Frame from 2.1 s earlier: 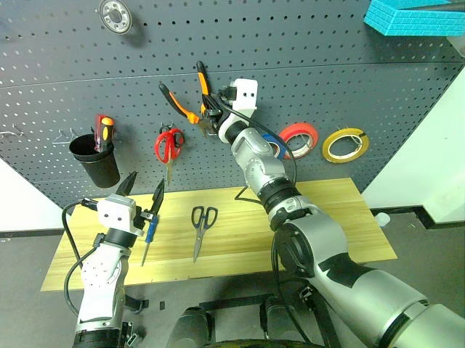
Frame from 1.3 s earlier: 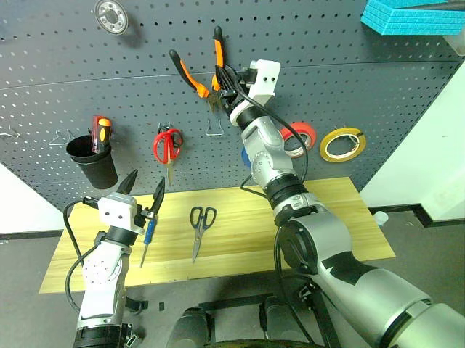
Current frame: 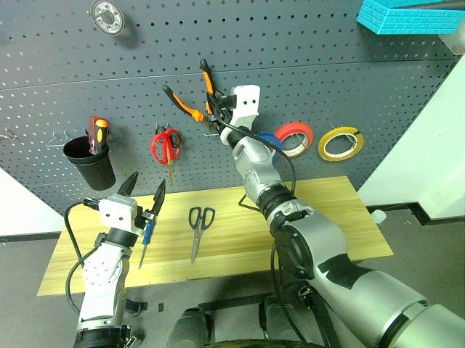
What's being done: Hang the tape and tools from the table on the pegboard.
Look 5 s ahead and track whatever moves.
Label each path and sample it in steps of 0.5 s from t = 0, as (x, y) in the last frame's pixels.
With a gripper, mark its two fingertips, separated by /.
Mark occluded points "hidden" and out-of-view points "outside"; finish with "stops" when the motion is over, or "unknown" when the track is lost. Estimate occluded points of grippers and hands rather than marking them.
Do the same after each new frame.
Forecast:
orange and black pliers: (197, 102) (193, 106) (199, 117) (206, 122) (208, 126) (210, 127) (209, 127) (210, 127) (206, 127) (204, 127) (201, 128)
blue-handled scissors: (199, 228) (199, 228) (199, 228) (199, 228) (199, 228) (200, 229) (200, 229) (200, 229) (198, 230) (195, 228) (186, 231)
left gripper: (138, 172)/(165, 178) (138, 172)/(165, 178) (138, 172)/(165, 178) (138, 169)/(165, 176) (138, 181)/(164, 188) (142, 209)/(170, 213) (178, 221)/(202, 221) (185, 225)/(205, 225) (186, 227)/(203, 228) (192, 229)/(197, 229) (182, 233)/(187, 233)
right gripper: (207, 93)/(214, 91) (203, 96)/(210, 94) (193, 99)/(212, 91) (195, 109)/(222, 94) (209, 154)/(227, 123) (235, 222)/(241, 185) (260, 246)/(262, 213) (263, 243)/(266, 211) (261, 237)/(267, 206) (259, 233)/(267, 202) (258, 231)/(266, 201)

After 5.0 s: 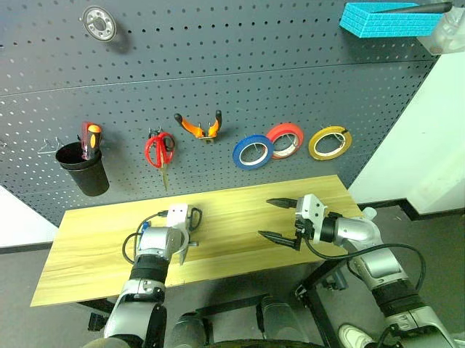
orange and black pliers: (201, 128) (201, 128) (209, 127) (215, 126) (214, 126) (213, 127) (212, 127) (214, 128) (212, 128) (208, 128) (204, 129)
blue-handled scissors: (186, 231) (175, 233) (169, 184) (169, 154) (171, 152) (171, 151) (171, 152) (175, 154) (174, 154) (169, 153) (166, 157)
blue-handled screwdriver: (142, 244) (142, 244) (147, 241) (151, 239) (151, 239) (150, 240) (149, 241) (150, 240) (150, 241) (149, 242) (142, 227)
left gripper: (182, 233)/(187, 233) (171, 239)/(175, 240) (166, 195)/(171, 197) (168, 168)/(173, 172) (170, 169)/(178, 173) (168, 174)/(183, 178) (158, 196)/(176, 199) (133, 229)/(157, 229) (136, 230)/(155, 232) (142, 235)/(150, 236) (140, 224)/(146, 225)
right gripper: (258, 231)/(266, 201) (248, 225)/(255, 194) (242, 221)/(248, 189) (240, 214)/(245, 181) (240, 207)/(245, 173) (240, 208)/(246, 174) (240, 210)/(248, 175) (240, 222)/(247, 189) (249, 243)/(253, 209) (250, 245)/(254, 211) (245, 236)/(250, 201)

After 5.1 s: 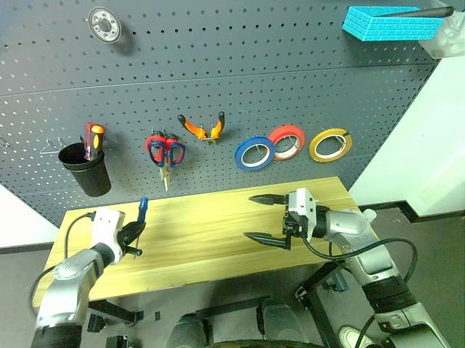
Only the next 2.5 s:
blue-handled screwdriver: (140, 223) (57, 117) (48, 102) (81, 156) (81, 161) (84, 162)
left gripper: (139, 221)/(145, 223) (58, 121)/(67, 124) (45, 94)/(58, 95) (51, 121)/(80, 125) (56, 164)/(96, 174) (103, 231)/(137, 244)
right gripper: (243, 233)/(248, 199) (237, 218)/(242, 183) (238, 195)/(243, 159) (243, 196)/(250, 162) (262, 204)/(272, 173) (298, 227)/(310, 203)

